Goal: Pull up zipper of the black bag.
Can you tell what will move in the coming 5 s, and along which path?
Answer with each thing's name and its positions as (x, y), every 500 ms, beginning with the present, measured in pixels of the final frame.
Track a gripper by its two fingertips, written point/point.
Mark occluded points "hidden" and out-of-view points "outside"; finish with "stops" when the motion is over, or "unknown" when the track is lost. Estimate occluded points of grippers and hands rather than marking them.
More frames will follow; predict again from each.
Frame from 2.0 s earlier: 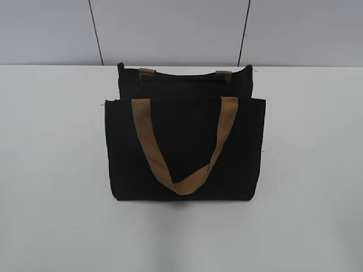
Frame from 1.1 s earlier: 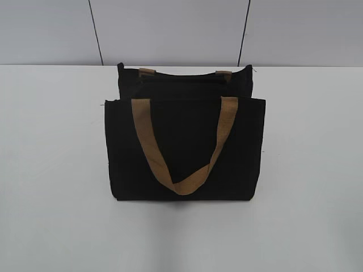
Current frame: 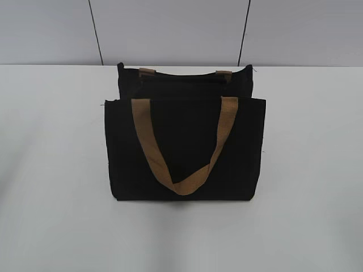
robot's left gripper: outside (40, 101)/(59, 112) (101, 127)/(109, 142) (130, 131)/(135, 145) (139, 129)/(140, 130) (110, 103)/(111, 104) (86, 68)/(87, 69) (82, 50)/(83, 50) (88, 55)/(89, 56) (90, 54)/(90, 55) (93, 51)/(94, 52)
robot's right gripper: outside outside outside outside outside outside outside outside (362, 85)/outside (176, 65)/(206, 59) (101, 83)/(122, 81)

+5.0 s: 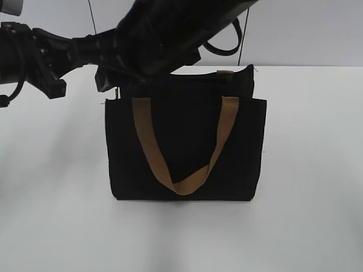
robot's left gripper: (93, 51)/(94, 52) (93, 51)/(94, 52) (94, 51)/(95, 51) (94, 94)/(94, 95) (69, 99)/(69, 100) (69, 100)/(70, 100) (69, 100)/(70, 100) (51, 83)/(73, 87) (54, 58)/(86, 67) (23, 106)/(59, 119) outside
robot's right gripper: (100, 85)/(121, 83) (105, 86)/(118, 87) (116, 89)/(116, 89) (124, 85)/(124, 85) (139, 82)/(139, 82) (225, 72)/(225, 72) (251, 69)/(251, 69) (242, 69)/(272, 48) (298, 70)/(330, 44) outside outside

